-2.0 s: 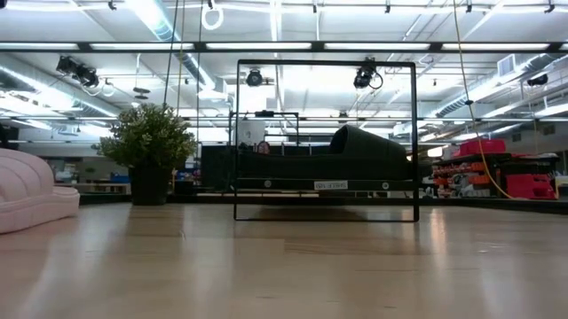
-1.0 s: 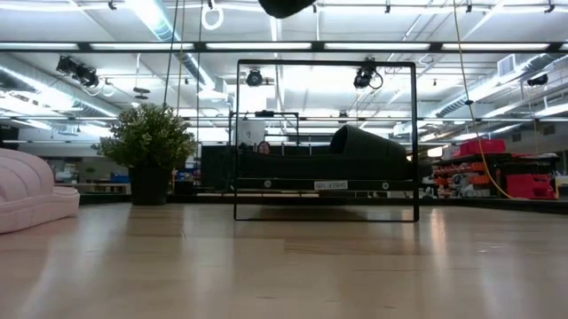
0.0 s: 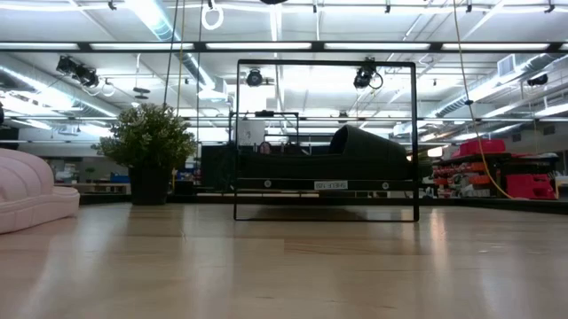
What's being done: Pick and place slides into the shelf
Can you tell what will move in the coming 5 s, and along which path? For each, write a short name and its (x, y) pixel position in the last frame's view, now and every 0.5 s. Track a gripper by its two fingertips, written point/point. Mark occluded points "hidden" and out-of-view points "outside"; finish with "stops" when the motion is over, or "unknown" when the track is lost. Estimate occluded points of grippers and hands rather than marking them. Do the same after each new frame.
black slide sandal: (273, 1) (275, 2) (277, 3) (279, 4) (322, 69) (351, 116) stops
robot's left gripper: outside outside outside (255, 9)/(267, 2) (259, 11)/(263, 9) (261, 11)/(264, 9) (258, 31)/(262, 27) (274, 51)/(278, 42) (286, 74)/(291, 60) (305, 90)/(308, 71) (311, 96)/(308, 82)
robot's right gripper: outside outside outside outside outside outside outside outside (358, 16)/(355, 27) (378, 22)/(372, 39) (385, 22)/(379, 44)

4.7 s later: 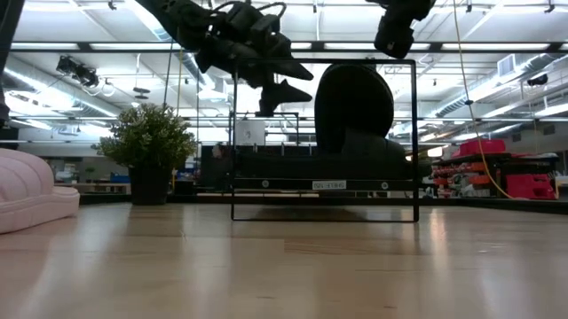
robot's left gripper: (309, 97)/(310, 77) (309, 104)/(302, 98) (308, 127)/(296, 137) (295, 140)/(287, 145) (295, 140)/(288, 144) (295, 140)/(288, 144) (295, 140)/(288, 144) (294, 141)/(288, 144) (291, 142)/(286, 145) (285, 146)/(280, 148) (284, 146)/(280, 148)
robot's right gripper: (384, 23)/(377, 43) (385, 22)/(380, 45) (380, 27)/(378, 48) (377, 30)/(376, 50) (362, 34)/(359, 52) (356, 46)/(358, 59) (345, 43)/(361, 60) (346, 41)/(361, 57) (347, 78)/(348, 83) (348, 98)/(350, 97) (355, 107)/(356, 105)

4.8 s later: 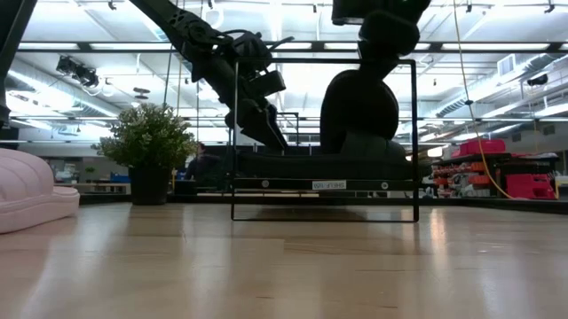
black slide sandal: (358, 121) (353, 106) (348, 90) (321, 27) hidden hidden hidden hidden hidden hidden hidden
robot's left gripper: (285, 146)/(280, 148) (284, 146)/(280, 149) (279, 141)/(276, 142) (264, 88)/(261, 85) outside outside outside outside outside outside outside
robot's right gripper: (354, 103)/(354, 101) (355, 109)/(355, 108) (346, 57)/(346, 57) outside outside outside outside outside outside outside outside

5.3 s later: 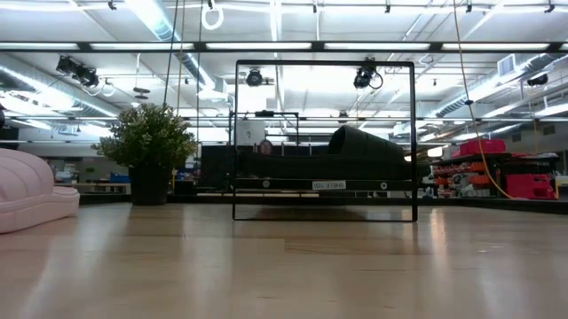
black slide sandal: hidden hidden hidden (324, 88) (327, 115) (320, 132) (321, 135) (319, 142) (317, 151) (313, 155) (309, 158)
robot's left gripper: outside outside (268, 20)/(266, 22) (274, 64)/(272, 69) (274, 91)/(271, 98) (267, 109)/(263, 116) (264, 118)/(260, 126) (271, 139)/(267, 147) (268, 143)/(265, 151) (259, 161)/(252, 171) (259, 161)/(249, 175)

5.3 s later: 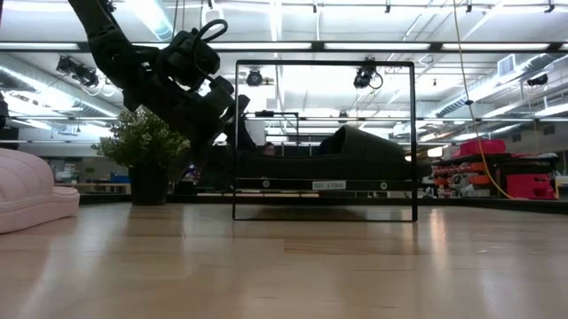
robot's left gripper: (260, 159)/(247, 176) (248, 171)/(232, 190) (265, 148)/(253, 167) (264, 153)/(249, 172) (247, 161)/(231, 182) (225, 96)/(218, 96) outside outside outside (79, 8)/outside (28, 93)/(3, 63)

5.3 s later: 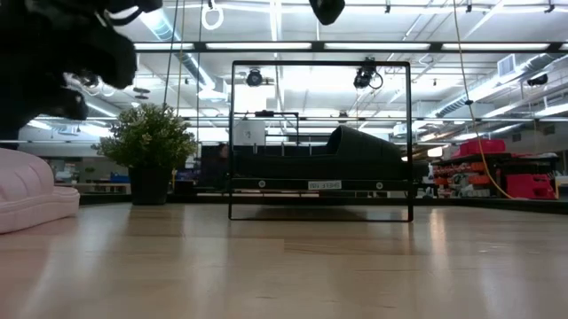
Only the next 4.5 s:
pink slide sandal: (25, 193) (25, 193) (27, 192) (27, 133) (52, 80) (116, 38) (168, 4) (175, 7) (181, 11) (181, 12)
robot's left gripper: (3, 134)/outside outside outside outside outside outside outside outside stops
robot's right gripper: outside outside outside outside outside outside outside outside/(281, 21) outside/(252, 32) outside/(242, 36)

